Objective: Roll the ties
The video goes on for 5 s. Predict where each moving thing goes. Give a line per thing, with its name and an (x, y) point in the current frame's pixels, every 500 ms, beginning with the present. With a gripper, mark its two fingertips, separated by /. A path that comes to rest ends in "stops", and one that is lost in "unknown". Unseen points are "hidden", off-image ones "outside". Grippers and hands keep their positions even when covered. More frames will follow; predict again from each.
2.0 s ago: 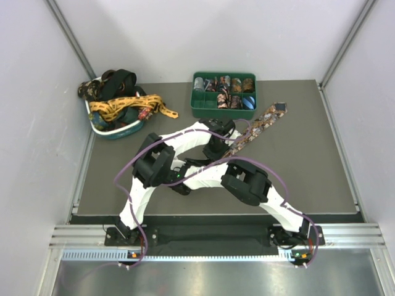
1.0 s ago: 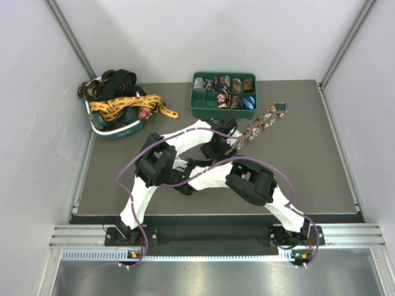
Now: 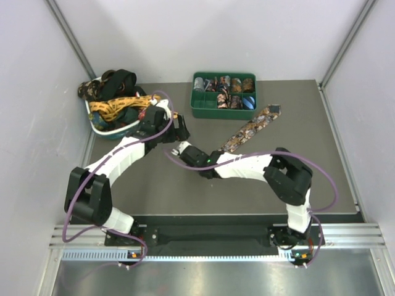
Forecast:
robot's left gripper: (171, 137)/(189, 135) (167, 141)/(185, 138) (171, 146)/(188, 145) (188, 149)/(204, 154) (194, 150)/(208, 162) (206, 146)/(218, 160) (208, 151)/(218, 165) (210, 152)/(218, 164) (214, 153)/(219, 160) stops
robot's right gripper: (206, 165)/(208, 162) (206, 165)/(209, 162) (206, 162)/(209, 160) (209, 159)/(211, 158) (210, 158)/(212, 158) (213, 157)/(214, 157) (214, 156)/(215, 157) (215, 156)/(216, 157) (215, 155)/(216, 156) (215, 154)/(217, 155) (224, 152)/(228, 154)

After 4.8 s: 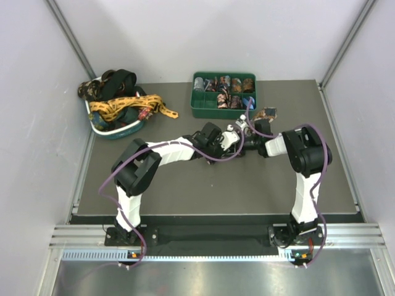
robot's right gripper: (219, 153)/(222, 155) (234, 150)/(238, 152) (228, 152)/(235, 149) (211, 168)/(220, 160) (202, 168)/(209, 158) (201, 164)/(206, 155) (206, 163)/(210, 154) (209, 159)/(210, 156) stops

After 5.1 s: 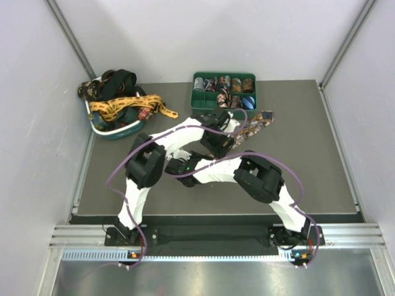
robot's left gripper: (210, 150)/(222, 159) (192, 129)/(207, 134) (170, 130)/(187, 128) (159, 142)/(175, 135) (156, 145)/(172, 138) (184, 147)/(199, 150) (201, 146)/(215, 158) (207, 143)/(219, 157) (214, 145)/(222, 159) (217, 152)/(221, 159) (217, 152)/(221, 158)
robot's right gripper: (209, 161)/(211, 158) (207, 163)/(210, 159) (207, 163)/(210, 159) (208, 160)/(211, 158) (209, 159)/(212, 157) (212, 156)/(214, 156) (217, 155)/(218, 156) (218, 154)/(219, 155) (218, 154)/(219, 155) (218, 153)/(219, 154) (222, 152)/(226, 153)

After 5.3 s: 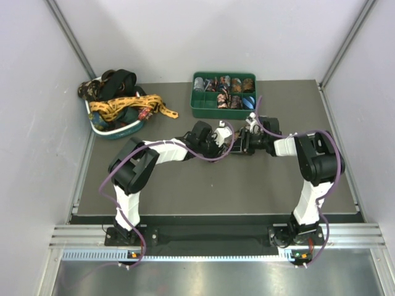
brown floral tie: (236, 139) (237, 139) (237, 139) (237, 139) (235, 139) (234, 140) (233, 141) (233, 141) (229, 142) (219, 144) (208, 149)
robot's left gripper: (217, 152)/(220, 157) (216, 152)/(220, 157) (215, 153)/(220, 157) (215, 153)/(220, 158) (212, 155)/(217, 160) (209, 158)/(214, 162) (208, 159)/(213, 163) (208, 158)/(214, 163) (207, 147)/(221, 157) (175, 129)/(194, 130) (155, 143)/(174, 137)
robot's right gripper: (227, 150)/(232, 152) (234, 154)/(240, 154) (213, 170)/(222, 164) (199, 171)/(206, 162) (203, 167)/(207, 157) (207, 164)/(210, 154) (209, 160)/(211, 154) (209, 160)/(211, 156) (209, 163)/(211, 159) (204, 170)/(206, 165) (196, 176)/(197, 171)

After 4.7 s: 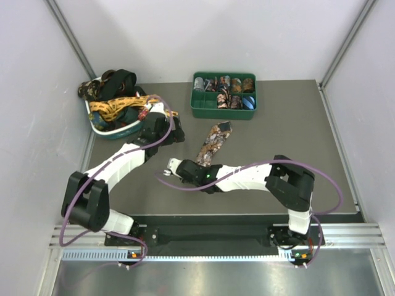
brown floral tie: (212, 148) (205, 150) (201, 150) stops
robot's left gripper: (164, 137)/(183, 134) (153, 151)/(171, 144) (165, 162)/(183, 159) (164, 162)/(182, 160) (163, 161)/(180, 156) (161, 163)/(179, 157) (167, 163)/(184, 164) (181, 160)/(195, 170) (188, 150)/(202, 163) (187, 153)/(200, 165) (188, 155)/(202, 165)
robot's right gripper: (198, 174)/(200, 169) (196, 174)/(198, 169) (192, 172)/(193, 169) (193, 171)/(194, 168) (193, 168)/(195, 165) (194, 166)/(195, 164) (193, 161)/(194, 159) stops

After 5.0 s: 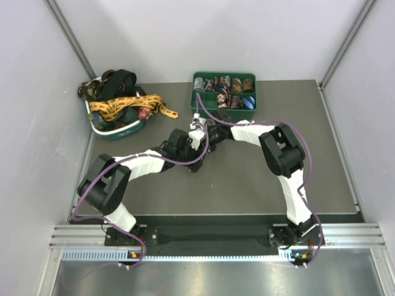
brown floral tie: (201, 149) (201, 148) (205, 148) (229, 154) (225, 155) (221, 154) (213, 156) (208, 157) stops
robot's left gripper: (188, 155)/(201, 165) (191, 157)/(201, 163) (195, 156)/(203, 161) (223, 155)/(229, 161) (213, 150)/(228, 162) (189, 158)/(207, 163) (178, 159)/(198, 160) (177, 155)/(197, 159) (196, 148)/(208, 164) (193, 148)/(201, 163) (198, 155)/(203, 168)
robot's right gripper: (193, 159)/(195, 159) (193, 158)/(195, 157) (195, 155)/(197, 154) (223, 153)/(225, 153) (219, 155)/(221, 154) (214, 151)/(217, 150) (208, 154)/(211, 153) (202, 155)/(205, 155) stops

